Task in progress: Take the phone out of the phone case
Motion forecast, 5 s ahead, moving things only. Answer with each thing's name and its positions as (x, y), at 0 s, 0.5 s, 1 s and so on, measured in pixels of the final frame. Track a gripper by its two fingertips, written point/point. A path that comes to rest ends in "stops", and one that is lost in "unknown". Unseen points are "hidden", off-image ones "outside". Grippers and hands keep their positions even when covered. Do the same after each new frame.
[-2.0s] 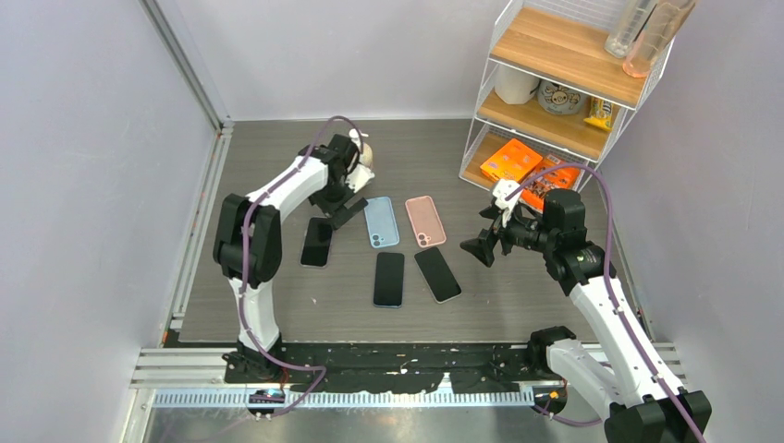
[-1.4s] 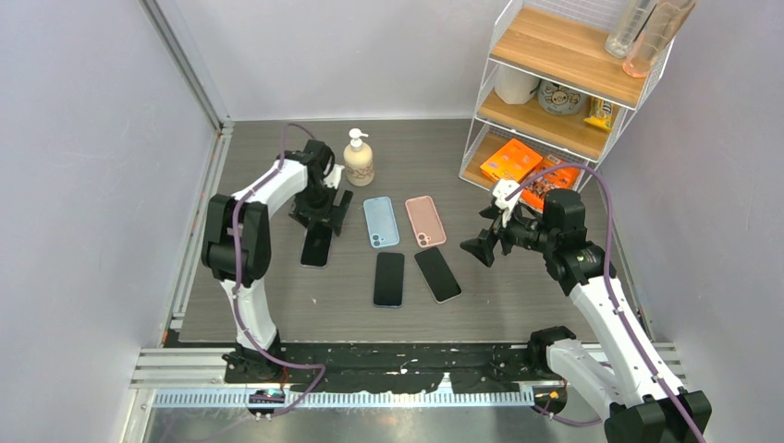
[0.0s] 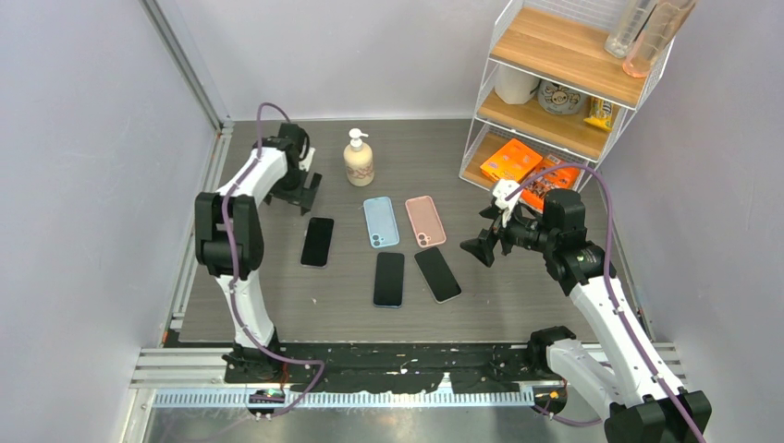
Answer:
robot's left gripper: (270, 203)/(302, 212) (260, 205)/(290, 219) (272, 207)/(298, 226) (277, 207)/(296, 232) (283, 199)/(293, 228) (295, 194)/(300, 225) (286, 189)/(288, 220) (306, 188)/(292, 217) (320, 205)/(299, 229) (322, 216)/(299, 238) (330, 217)/(306, 239)

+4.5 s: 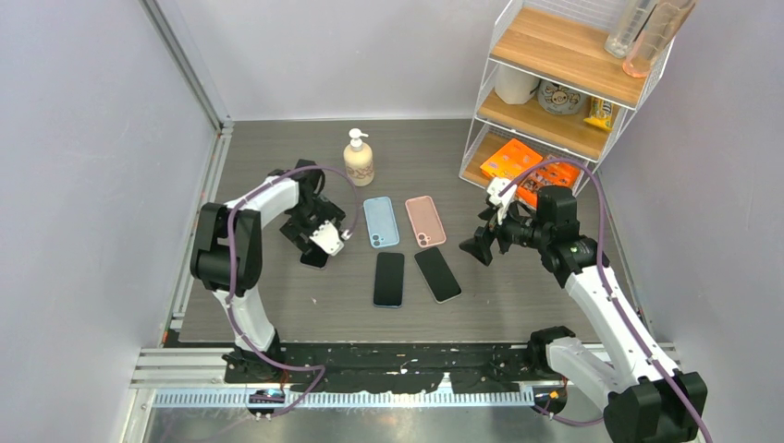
phone in purple case: (320, 242) (320, 242) (320, 242) (320, 242) (320, 242) (320, 242) (320, 242) (328, 242) (340, 243) (345, 244) (347, 244)
robot's left gripper: (323, 216)/(300, 239) (332, 218)/(308, 240) (342, 206)/(324, 236) (279, 184)/(293, 217) (228, 190)/(259, 203) (222, 199)/(255, 212) (222, 199)/(256, 212) (226, 204)/(259, 217) (232, 216)/(264, 229) (239, 217)/(270, 231) (240, 219)/(271, 232)
robot's right gripper: (461, 245)/(479, 216) (461, 245)/(479, 216) (453, 247)/(471, 218) (393, 250)/(406, 217) (306, 212)/(324, 182) (293, 234)/(309, 207) (300, 252)/(317, 226) (311, 254)/(328, 228) (332, 257)/(351, 232) (338, 255)/(360, 232) (340, 252)/(364, 231)

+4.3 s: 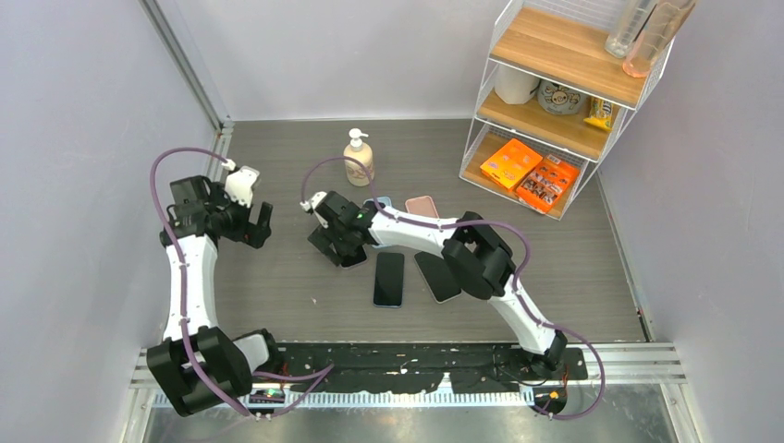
phone in purple case: (344, 244) (346, 244) (348, 244) (349, 244) (349, 244) (350, 245) (352, 245) (353, 236) (355, 227) stops
robot's left gripper: (239, 217)/(270, 231) (240, 219)/(271, 232) (241, 220)/(272, 233) (241, 221)/(272, 234) (240, 222)/(272, 234) (222, 215)/(258, 222) (226, 214)/(263, 221) (237, 210)/(272, 216) (284, 202)/(307, 210) (338, 212)/(349, 213) (357, 216)/(358, 216)
robot's right gripper: (336, 256)/(357, 232) (341, 253)/(363, 232) (341, 251)/(365, 232) (341, 254)/(365, 235) (341, 255)/(365, 235) (342, 253)/(362, 236) (346, 257)/(365, 238) (342, 247)/(359, 225) (352, 235)/(365, 206) (359, 235)/(370, 203) (365, 231)/(377, 200)

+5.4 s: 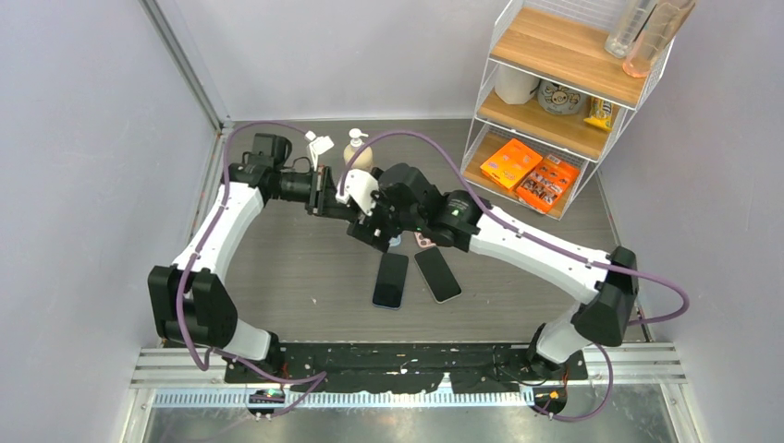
phone in purple case: (360, 224) (357, 217) (368, 241) (377, 242) (379, 240) (378, 239) (380, 233) (386, 229) (388, 227) (393, 229) (400, 234)
robot's left gripper: (354, 215)/(356, 215) (342, 217)/(343, 220) (352, 240)/(353, 244) (363, 240)/(363, 245) (366, 242)/(366, 246) (366, 241)/(367, 245) (366, 218)/(370, 253) (377, 207)/(380, 223) (385, 209)/(386, 214) (389, 208)/(391, 211) (394, 214)/(396, 214)
robot's right gripper: (367, 232)/(381, 196) (392, 210)/(413, 171) (400, 246)/(408, 207) (399, 263)/(397, 234) (396, 261)/(394, 244) (393, 257)/(392, 253) (399, 252)/(399, 247) (404, 247)/(405, 242) (407, 246)/(407, 241) (412, 243)/(414, 238) (421, 248)/(423, 243)

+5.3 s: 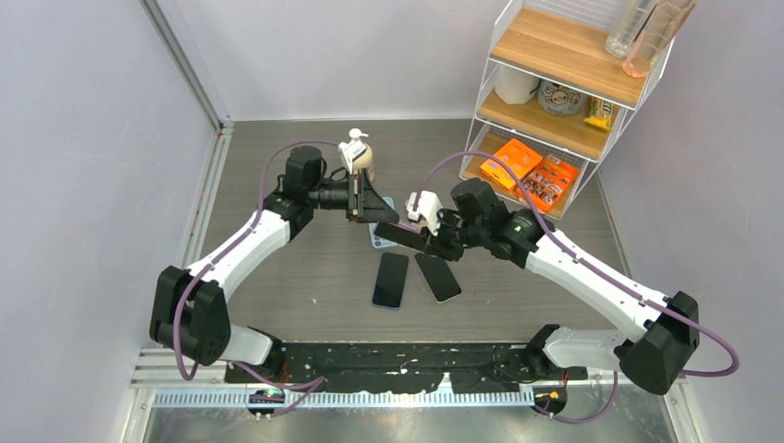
phone in purple case: (403, 237) (405, 235) (407, 225) (405, 227) (402, 235) (402, 241) (402, 250) (405, 256) (411, 257) (414, 246) (411, 242)
robot's left gripper: (396, 219)/(399, 217) (399, 220)/(402, 217) (378, 203)/(391, 211) (356, 197)/(362, 227) (374, 229)/(373, 256) (382, 245)/(382, 246) (380, 257)/(378, 263) (379, 261)/(375, 267) (389, 249)/(389, 249) (349, 249)/(347, 256) (361, 197)/(371, 238)
robot's right gripper: (426, 249)/(428, 244) (431, 249)/(432, 243) (428, 232)/(430, 227) (427, 248)/(428, 242) (422, 252)/(422, 246) (422, 253)/(421, 248) (421, 263)/(420, 258) (421, 272)/(420, 267) (422, 282)/(421, 277) (426, 266)/(426, 260) (423, 263)/(423, 258)

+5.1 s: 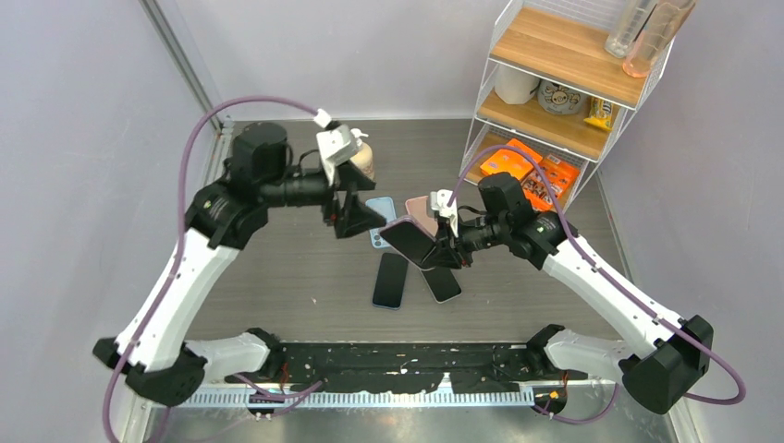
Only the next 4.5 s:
phone in purple case: (410, 242) (410, 244) (410, 244) (411, 244) (414, 248) (424, 254) (427, 254) (421, 242) (411, 233) (408, 240)
robot's left gripper: (376, 187)/(387, 220) (407, 199)/(414, 214) (413, 210)/(418, 219) (417, 220)/(418, 223) (419, 227)/(420, 228) (422, 233)/(423, 232) (422, 235)/(425, 233) (413, 220)/(418, 217) (383, 210)/(394, 211) (370, 215)/(370, 247)
robot's right gripper: (423, 263)/(423, 258) (423, 262)/(423, 257) (422, 262)/(422, 257) (422, 262)/(422, 257) (429, 269)/(430, 264) (443, 272)/(444, 267) (450, 268)/(451, 263) (442, 255)/(444, 250) (435, 248)/(435, 242) (432, 256)/(432, 250)

